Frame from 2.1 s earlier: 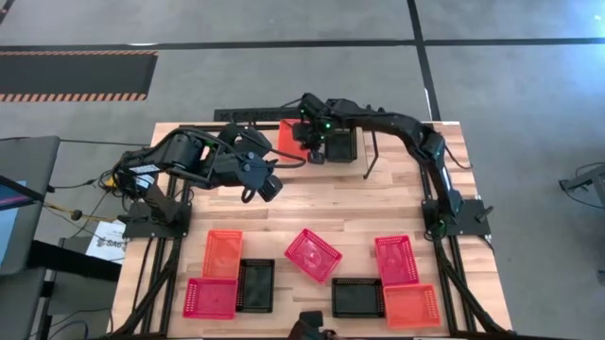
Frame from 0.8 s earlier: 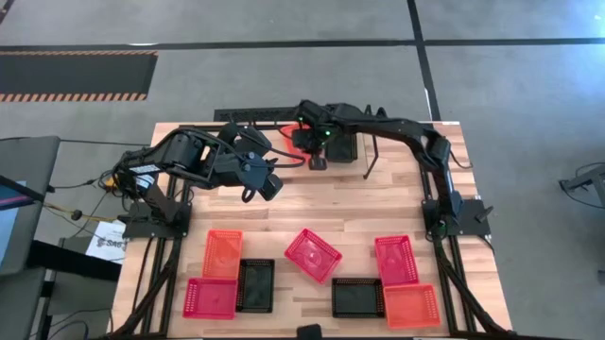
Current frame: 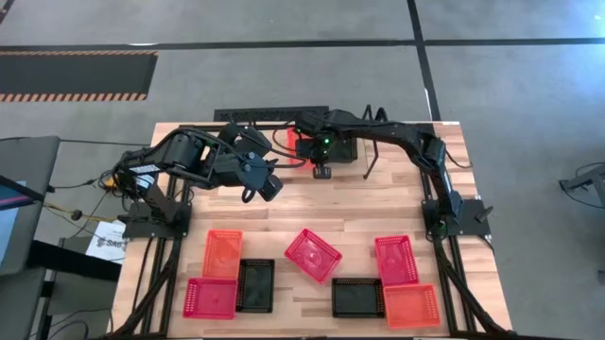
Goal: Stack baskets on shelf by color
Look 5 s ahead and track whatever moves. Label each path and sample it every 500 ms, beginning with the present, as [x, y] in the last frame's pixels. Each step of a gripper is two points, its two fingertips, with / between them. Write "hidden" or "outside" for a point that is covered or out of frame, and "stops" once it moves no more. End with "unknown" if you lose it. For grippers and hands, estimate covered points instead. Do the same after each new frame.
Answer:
robot's right gripper: [311, 165]/[311, 165] [313, 152]/[313, 152] [309, 174]/[309, 174] [306, 189]/[306, 189] [302, 178]/[302, 178] [302, 180]/[302, 180] [303, 180]/[303, 180] [309, 172]/[309, 172] [314, 164]/[314, 164] [335, 145]/[335, 145] [339, 156]/[339, 156]

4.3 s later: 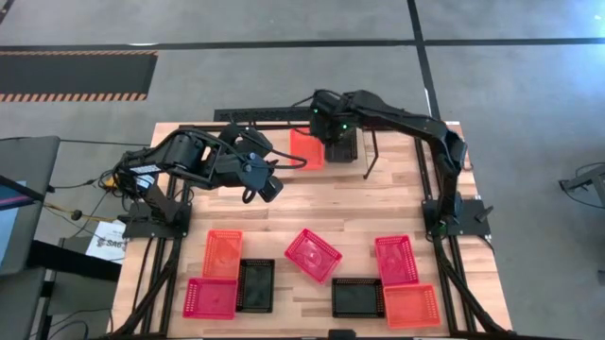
pink plastic basket: [313, 256] [313, 256] [313, 256] [313, 256] [313, 256] [313, 256] [313, 256] [313, 256] [314, 257] [311, 234] [305, 198]
robot's left gripper: [269, 153]/[276, 161] [270, 155]/[276, 164] [270, 155]/[276, 164] [270, 156]/[276, 164] [267, 176]/[275, 184] [275, 200]/[283, 206] [288, 213]/[295, 216] [293, 235]/[301, 239] [293, 239]/[300, 242] [301, 243]/[301, 243] [296, 175]/[296, 175]
robot's right gripper: [327, 139]/[327, 139] [339, 154]/[339, 154] [343, 162]/[343, 162] [348, 153]/[348, 153] [374, 146]/[374, 146] [379, 156]/[379, 156] [379, 163]/[379, 163] stops

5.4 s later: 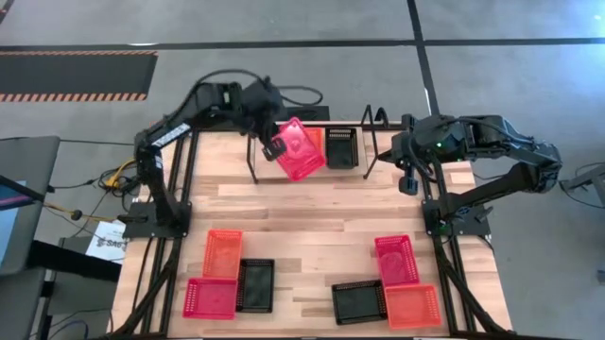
pink plastic basket: [296, 149] [281, 147] [281, 150] [280, 148] [283, 151] [285, 155] [283, 154] [277, 149] [275, 157] [273, 171] [273, 173]
robot's left gripper: [278, 132]/[278, 132] [272, 127]/[272, 127] [276, 132]/[276, 132] [274, 129]/[274, 129] [276, 131]/[276, 131] [279, 135]/[279, 135] [274, 135]/[274, 135] [257, 125]/[257, 125] [261, 136]/[261, 136] [260, 151]/[260, 151] [261, 152]/[261, 152]
robot's right gripper: [377, 159]/[377, 159] [373, 152]/[373, 152] [370, 153]/[370, 153] [373, 155]/[373, 155] [356, 155]/[356, 155] [330, 144]/[330, 144] [318, 144]/[318, 144] [307, 159]/[307, 159] [310, 150]/[310, 150] [319, 150]/[319, 150] [318, 151]/[318, 151]

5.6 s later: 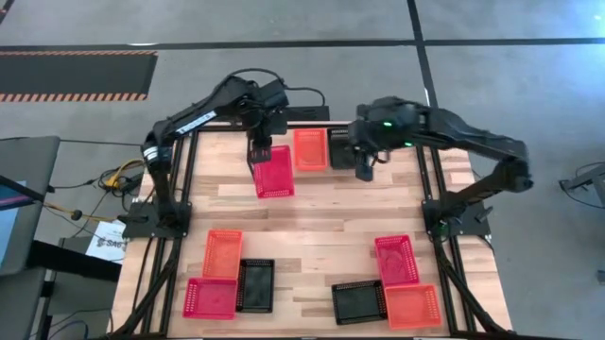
pink plastic basket: [273, 172] [275, 168] [277, 163] [276, 159] stops
robot's left gripper: [268, 150]/[268, 150] [270, 151]/[270, 151] [274, 143]/[274, 143] [270, 138]/[271, 139] [267, 134]/[268, 140] [275, 143]/[278, 149] [264, 148]/[269, 155] [254, 154]/[260, 163] stops
robot's right gripper: [335, 149]/[335, 149] [344, 162]/[344, 162] [333, 171]/[333, 171] [334, 170]/[334, 170] [334, 170]/[334, 170] [336, 169]/[336, 169] [336, 173]/[336, 173] [299, 210]/[299, 210] [281, 199]/[281, 199] [276, 191]/[276, 191] [277, 180]/[277, 180]

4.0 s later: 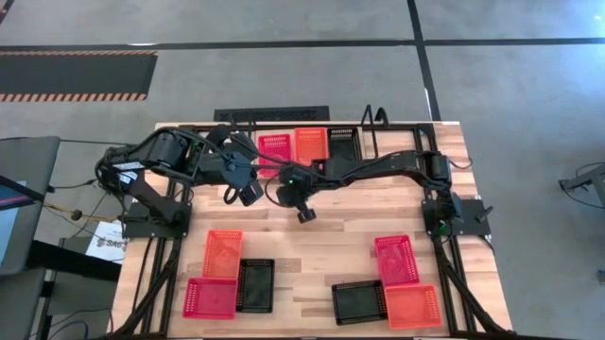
robot's left gripper: [256, 158]/[261, 167] [256, 158]/[261, 167] [256, 158]/[261, 167] [256, 158]/[261, 167] [256, 161]/[261, 170] [256, 162]/[261, 170] [258, 168]/[262, 177] [260, 165]/[264, 175] [260, 176]/[264, 185] [253, 216]/[257, 221] [256, 265]/[258, 270]
robot's right gripper: [281, 199]/[281, 199] [276, 191]/[276, 191] [277, 180]/[277, 180] [279, 183]/[279, 183] [281, 176]/[281, 176] [283, 175]/[283, 175] [330, 171]/[330, 171] [380, 198]/[380, 198] [396, 228]/[396, 228] [393, 229]/[393, 229] [388, 229]/[388, 228]

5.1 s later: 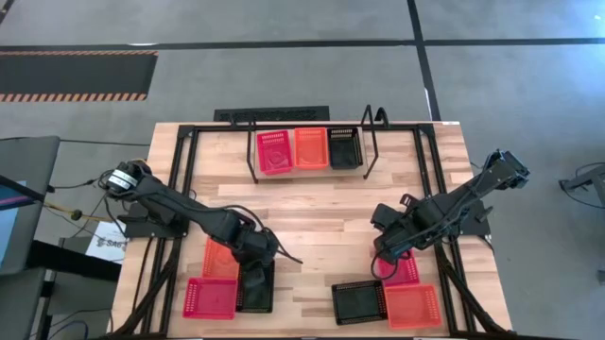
black plastic basket: [255, 285] [255, 285] [255, 285] [259, 281] [276, 261] [294, 240] [310, 215] [320, 194] [324, 191] [331, 193] [336, 190]
robot's left gripper: [254, 264]/[255, 269] [259, 249]/[259, 255] [257, 251]/[257, 262] [252, 255]/[251, 266] [251, 259]/[251, 269] [275, 241]/[275, 241] [301, 179]/[301, 179] [301, 174]/[301, 174] [309, 164]/[309, 164] [315, 173]/[315, 173] [319, 176]/[321, 182]
robot's right gripper: [387, 229]/[387, 229] [384, 229]/[384, 228] [383, 228]/[383, 228] [382, 227]/[383, 227] [382, 227]/[382, 227] [382, 227]/[382, 227] [364, 209]/[364, 209] [341, 190]/[347, 180] [334, 185]/[341, 172] [338, 186]/[340, 182] [340, 178]/[341, 178]

